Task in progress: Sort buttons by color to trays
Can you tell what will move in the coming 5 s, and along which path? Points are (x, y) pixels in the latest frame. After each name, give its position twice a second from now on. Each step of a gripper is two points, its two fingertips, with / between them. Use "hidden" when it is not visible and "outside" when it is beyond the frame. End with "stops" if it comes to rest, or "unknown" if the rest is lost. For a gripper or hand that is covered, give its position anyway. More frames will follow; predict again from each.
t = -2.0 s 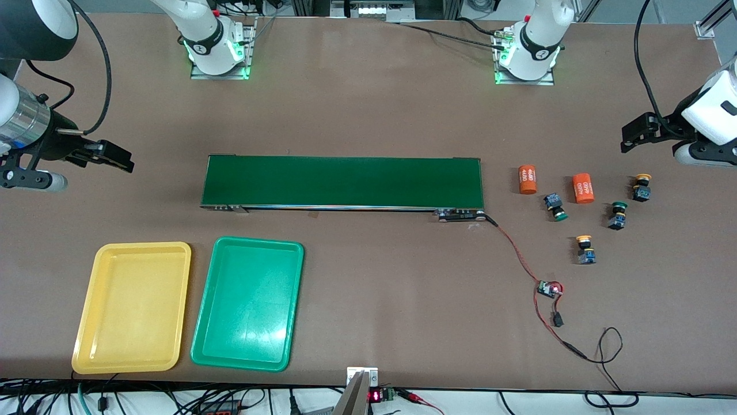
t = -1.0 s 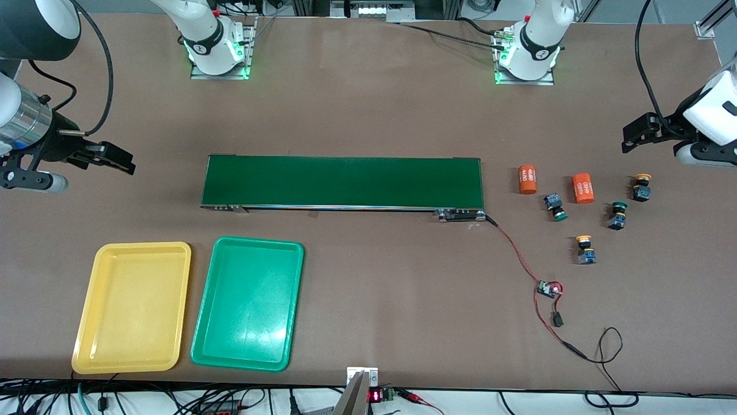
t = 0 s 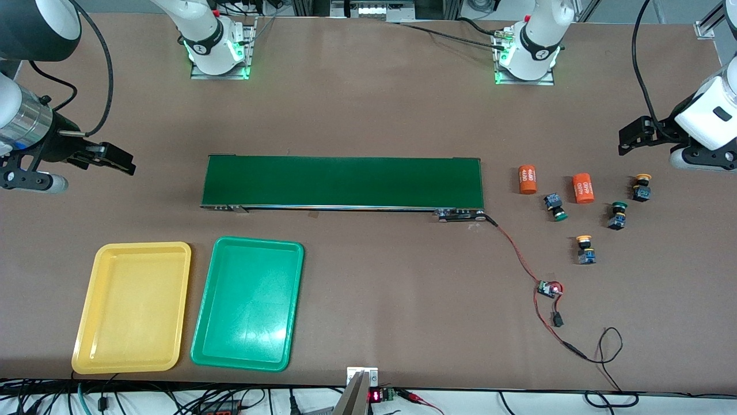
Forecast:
yellow-capped push button: (586, 249) (586, 249) (586, 249) (586, 249) (586, 249) (586, 249) (586, 249) (568, 240) (526, 219) (483, 199) hidden
robot's left gripper: (621, 151)/(669, 155) (621, 151)/(669, 155) (620, 152)/(667, 154) (617, 154)/(665, 155) (602, 186)/(645, 187) (596, 241)/(633, 239) (574, 256)/(605, 254) (576, 254)/(588, 254) (568, 244)/(580, 245) (484, 207)/(496, 208) (445, 185)/(455, 185)

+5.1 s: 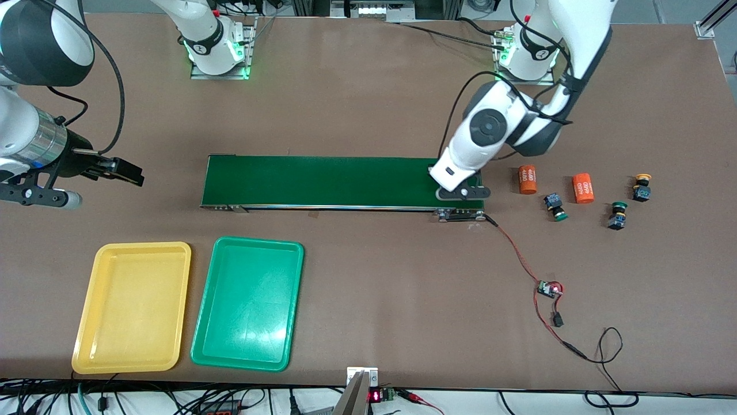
yellow-capped push button: hidden hidden hidden (428, 174) (420, 174) (413, 174) (406, 174) (398, 174) (390, 174) (383, 174) (375, 174)
orange cylinder: (527, 180) (527, 180) (527, 180) (527, 180) hidden hidden hidden hidden (473, 178) (464, 178) (452, 178)
robot's left gripper: (440, 179)/(451, 179) (435, 181)/(455, 180) (470, 186)/(507, 184) (522, 197)/(554, 196) (512, 183)/(539, 182) (510, 179)/(534, 180) (516, 183)/(532, 183) (526, 195)/(544, 200) (475, 172)/(486, 185) (462, 168)/(465, 185) (443, 163)/(444, 179)
robot's right gripper: (99, 176)/(139, 182) (99, 176)/(140, 182) (100, 176)/(141, 182) (100, 177)/(141, 182) (101, 176)/(141, 182) (105, 173)/(144, 179) (124, 166)/(162, 172) (153, 162)/(191, 166) (171, 163)/(208, 166) (179, 167)/(215, 171) (183, 166)/(218, 169)

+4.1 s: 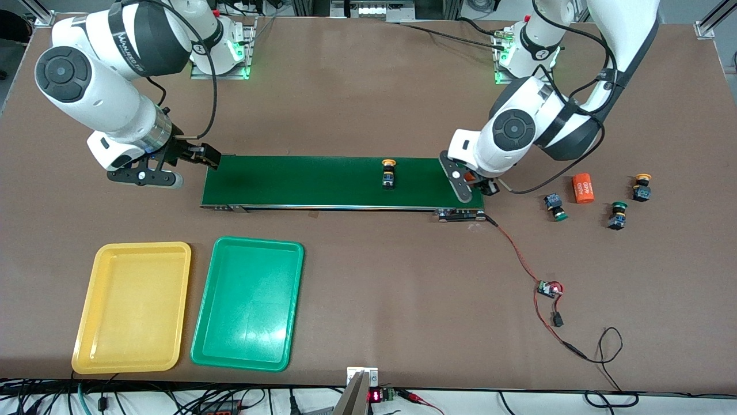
yellow-capped push button: (388, 174) (380, 174) (373, 174) (365, 174) (357, 174) (350, 174) (342, 174) (335, 174) (329, 174) (322, 174) (315, 174)
orange cylinder: (473, 178) (461, 178) (449, 178) (436, 179) (428, 178) (420, 178) (413, 178) (405, 178) (399, 178) (393, 178) (387, 178)
robot's left gripper: (469, 169)/(477, 185) (453, 167)/(455, 184) (443, 164)/(443, 181) (449, 160)/(450, 191) (479, 157)/(494, 190) (510, 168)/(540, 192) (548, 190)/(585, 208) (565, 202)/(602, 214) (563, 208)/(597, 210) (536, 204)/(565, 202) (539, 204)/(561, 202)
robot's right gripper: (176, 163)/(213, 167) (182, 170)/(218, 174) (179, 163)/(215, 167) (186, 165)/(222, 167) (218, 167)/(253, 168) (230, 165)/(265, 168) (229, 153)/(261, 157) (249, 150)/(281, 153) (266, 159)/(297, 161) (272, 176)/(303, 178) (282, 176)/(314, 177)

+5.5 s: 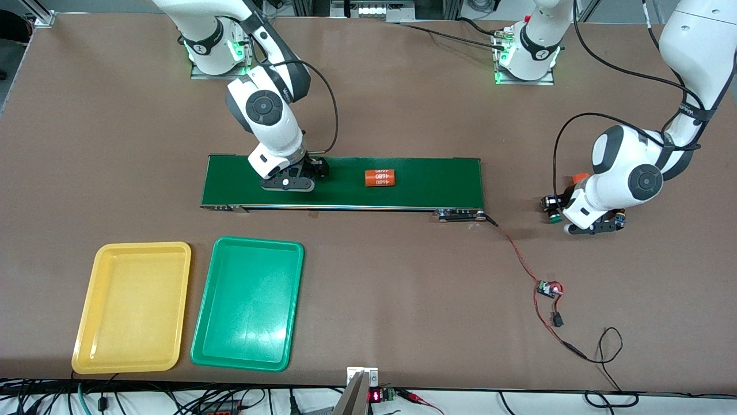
yellow-capped push button: (310, 174) (305, 174) (300, 174) (269, 176) (170, 186) (109, 225) (127, 261) (137, 277) stops
orange cylinder: (380, 178) (373, 178) (366, 178) (360, 178) (354, 178) (348, 178) (341, 178) (335, 177) (328, 177) (321, 176) (315, 176)
green-capped push button: (553, 209) (548, 209) (533, 205) (477, 188) hidden (441, 181) (436, 182) (430, 182) (424, 182) (418, 182) (411, 182)
robot's left gripper: (545, 205)/(557, 204) (559, 208)/(572, 207) (529, 198)/(543, 199) (459, 177)/(473, 179) (443, 177)/(455, 178) (441, 178)/(472, 179) (504, 189)/(541, 186) (574, 192)/(607, 193) (575, 192)/(606, 194) (573, 189)/(600, 192) (577, 189)/(592, 191)
robot's right gripper: (288, 177)/(318, 178) (285, 184)/(311, 186) (291, 189)/(302, 190) (270, 191)/(281, 193) (159, 205)/(172, 205) (99, 244)/(113, 244) (112, 286)/(124, 286) (133, 294)/(145, 294) (127, 295)/(159, 295) (104, 255)/(141, 258) (83, 195)/(124, 204)

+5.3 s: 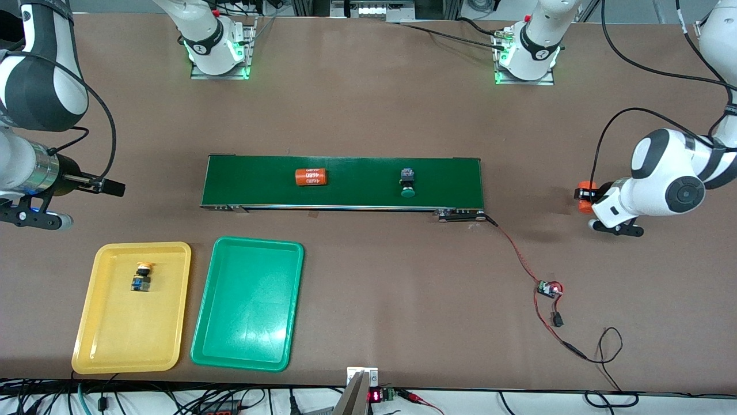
orange cylinder: (311, 176) (304, 176) (296, 176) (289, 176) (281, 176) (274, 176) (267, 175) (260, 175) (252, 175) (245, 175) (238, 175)
green-capped push button: (407, 182) (400, 182) (393, 182) (386, 182) (378, 182) (371, 182) (363, 182) (355, 182) (348, 182) (341, 181) (334, 181)
orange cylinder: (586, 196) (579, 199) hidden (469, 180) (458, 182) (447, 178) (439, 178) (432, 180) (425, 181) (417, 181) (409, 181)
robot's left gripper: (578, 196)/(594, 198) (572, 197)/(589, 202) (530, 189)/(543, 201) (471, 168)/(475, 185) (458, 171)/(459, 187) (455, 163)/(457, 194) (489, 163)/(505, 193) (515, 179)/(546, 200) (576, 206)/(616, 218) (604, 210)/(640, 214) (603, 218)/(636, 221)
robot's right gripper: (79, 183)/(121, 192) (79, 184)/(120, 191) (85, 188)/(125, 195) (101, 196)/(140, 202) (107, 204)/(144, 210) (157, 201)/(192, 204) (202, 196)/(237, 199) (213, 199)/(248, 202) (215, 200)/(249, 202) (220, 200)/(255, 201) (251, 199)/(284, 201)

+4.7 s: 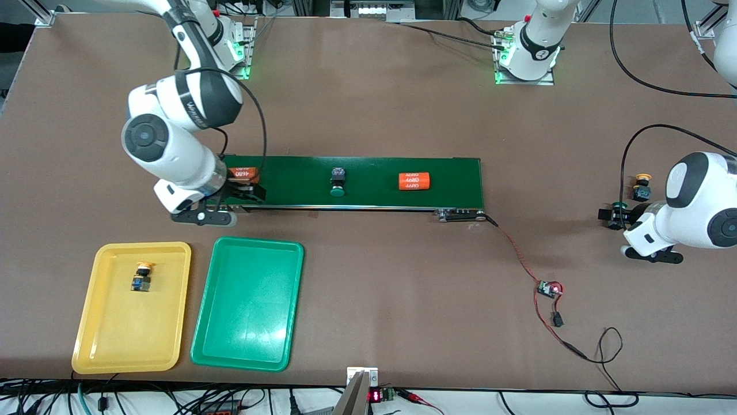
orange cylinder: (242, 175) (235, 175) (227, 175) (220, 175) (213, 175) (207, 173) (197, 170) hidden hidden hidden hidden
green-capped push button: (337, 181) (331, 181) (324, 181) (318, 181) (315, 181) (299, 191) (269, 210) (232, 245) (221, 283) (226, 298) (236, 304)
orange cylinder: (413, 181) (407, 181) (400, 181) (393, 181) (386, 181) (380, 180) (373, 180) (367, 180) (360, 180) (353, 180) (346, 180)
green-capped push button: (618, 216) (616, 215) (614, 215) (612, 215) (613, 217) (597, 212) (569, 206) (496, 190) (445, 181) (431, 180) (426, 181)
robot's left gripper: (603, 214)/(636, 217) (600, 220)/(633, 224) (598, 219)/(628, 223) (606, 220)/(617, 221) (607, 224)/(619, 226) (603, 222)/(616, 224) (561, 213)/(573, 215) (490, 196)/(501, 198) (431, 185)/(442, 187) (432, 187)/(454, 190) (484, 190)/(520, 189)
robot's right gripper: (223, 199)/(257, 201) (268, 198)/(300, 201) (288, 191)/(319, 194) (298, 183)/(328, 186) (301, 175)/(329, 177) (302, 179)/(315, 181) (270, 204)/(284, 206) (222, 240)/(237, 241) (218, 276)/(234, 276) (226, 299)/(240, 299) (226, 300)/(251, 300)

